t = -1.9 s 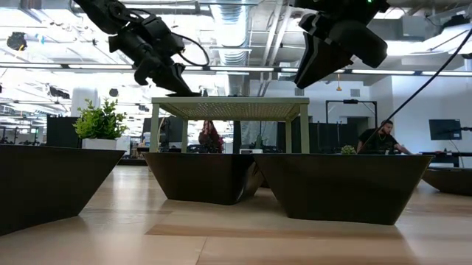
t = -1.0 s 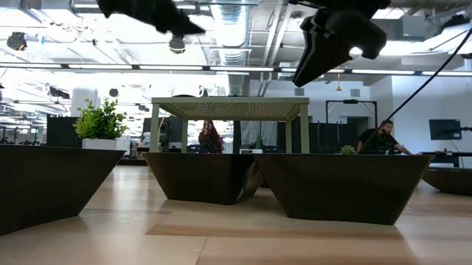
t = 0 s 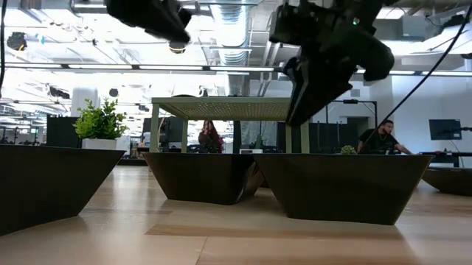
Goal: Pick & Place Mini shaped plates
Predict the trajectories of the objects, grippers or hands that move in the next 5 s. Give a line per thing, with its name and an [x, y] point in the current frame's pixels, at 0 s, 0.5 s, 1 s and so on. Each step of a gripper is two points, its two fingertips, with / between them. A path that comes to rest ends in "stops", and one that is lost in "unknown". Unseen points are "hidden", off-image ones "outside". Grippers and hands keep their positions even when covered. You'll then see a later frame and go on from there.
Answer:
black square mini plate: hidden hidden hidden hidden hidden hidden [247, 145] [241, 125] [236, 104] [231, 92] [231, 98]
robot's left gripper: [186, 43]/[178, 39] [172, 64]/[168, 62] [173, 64]/[168, 62] [173, 64]/[168, 62] [173, 63]/[169, 61] [173, 63]/[169, 60] [174, 63]/[169, 60] [177, 48]/[172, 44] stops
robot's right gripper: [292, 125]/[288, 124] [248, 124]/[246, 123] [245, 157]/[243, 154] [242, 154]/[241, 150] [244, 160]/[242, 157] [247, 177]/[246, 176] [234, 127]/[234, 127] [222, 72]/[222, 72] [224, 93]/[224, 93] [219, 94]/[219, 94] [221, 97]/[222, 96]

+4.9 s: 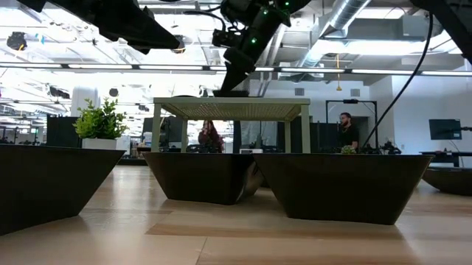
robot's left gripper: [178, 45]/[173, 41] [178, 45]/[173, 41] [177, 42]/[172, 38] [170, 34]/[163, 29] [174, 29]/[168, 24] [174, 28]/[168, 22] [175, 26]/[169, 21] [175, 24]/[169, 19] [176, 22]/[171, 16] stops
robot's right gripper: [221, 96]/[221, 96] [220, 86]/[221, 86] [254, 10]/[252, 14] [336, 36]/[332, 40] [385, 128]/[384, 128] [359, 156]/[362, 155] [353, 148]/[356, 150] [368, 169]/[371, 168] [383, 180]/[384, 180] [318, 86]/[318, 87] [243, 27]/[243, 27]

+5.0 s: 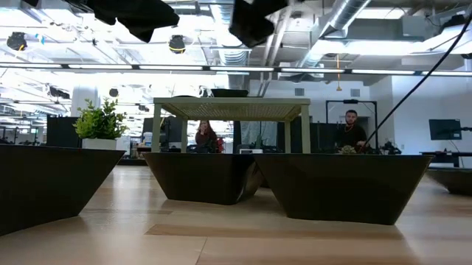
black square mini plate: [251, 24] [238, 57] [231, 80] [232, 92] [233, 97] stops
robot's right gripper: [243, 27]/[243, 27] [231, 59]/[231, 59] [227, 84]/[227, 84] [229, 85]/[229, 83] [229, 78]/[228, 74] [258, 19]/[256, 20] [347, 41]/[344, 42] [414, 113]/[411, 115] [337, 85]/[334, 92] [351, 76]/[342, 93] [385, 88]/[370, 107]

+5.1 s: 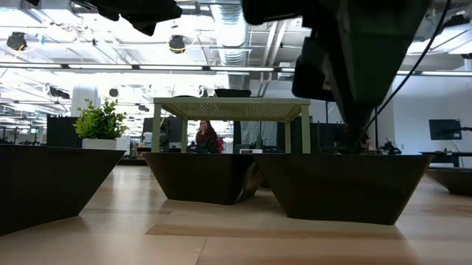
black square mini plate: [342, 186] [342, 186] [342, 186] [330, 163] [309, 124] [288, 86] [269, 72] [250, 65] [235, 62] [233, 76] [235, 82]
black square mini plate: [206, 177] [206, 177] [206, 177] [191, 177] [166, 175] [141, 174] [136, 174] stops
robot's left gripper: [180, 12]/[174, 7] [180, 11]/[174, 6] [183, 1]/outside outside outside outside outside outside stops
robot's right gripper: [383, 99]/[369, 117] [372, 116]/[360, 132] [360, 136]/[352, 145] [381, 161]/[371, 168] [376, 180]/[369, 182] [339, 59]/[339, 60] [314, 47]/[313, 47] [246, 35]/[246, 35] [242, 60]/[242, 60] [240, 65]/[240, 65] [241, 83]/[241, 83]

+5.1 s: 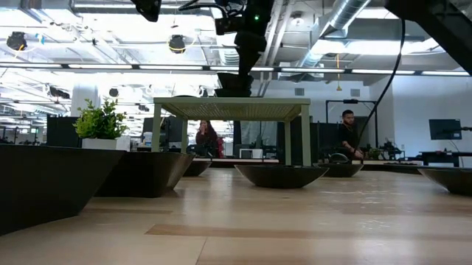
black square mini plate: [235, 82] [232, 96] stops
black square mini plate: [136, 174] [136, 174] [136, 174] [136, 174] [136, 174] [136, 174] [136, 174] [136, 174] [203, 88] [235, 50] [227, 74]
robot's left gripper: outside outside outside outside [203, 50]/[200, 41] [114, 149]/[101, 141] [122, 151]/[110, 145] [121, 167]/[103, 162] [166, 92]/[166, 92] [234, 45]/[234, 45] [226, 69]/[226, 69]
robot's right gripper: [241, 84]/[241, 84] [239, 83]/[239, 82] [263, 28]/[260, 30] outside [339, 53]/[336, 57] [342, 40]/[338, 44] [342, 40]/[338, 44] [342, 39]/[338, 44] [340, 36]/[336, 41] stops

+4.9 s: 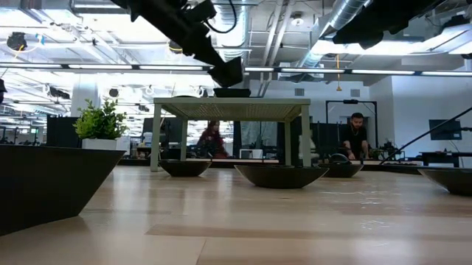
black square mini plate: [226, 73] [229, 81] [231, 90] [232, 94] [232, 94] [232, 94] [232, 94] [232, 94] [232, 94] hidden [232, 94]
black square mini plate: [37, 187] [37, 187] [37, 187] [37, 187] [52, 185] [123, 175] [184, 170] [192, 169] [195, 160] [223, 95] [236, 33]
robot's left gripper: [225, 67]/[225, 67] [229, 73]/[229, 73] [242, 55]/[243, 54] outside [39, 156]/outside [174, 166]/[164, 164] [206, 104]/[202, 98] [189, 154]/[183, 153] [187, 174]/[181, 175] [217, 89]/[216, 89] [232, 48]/[232, 48]

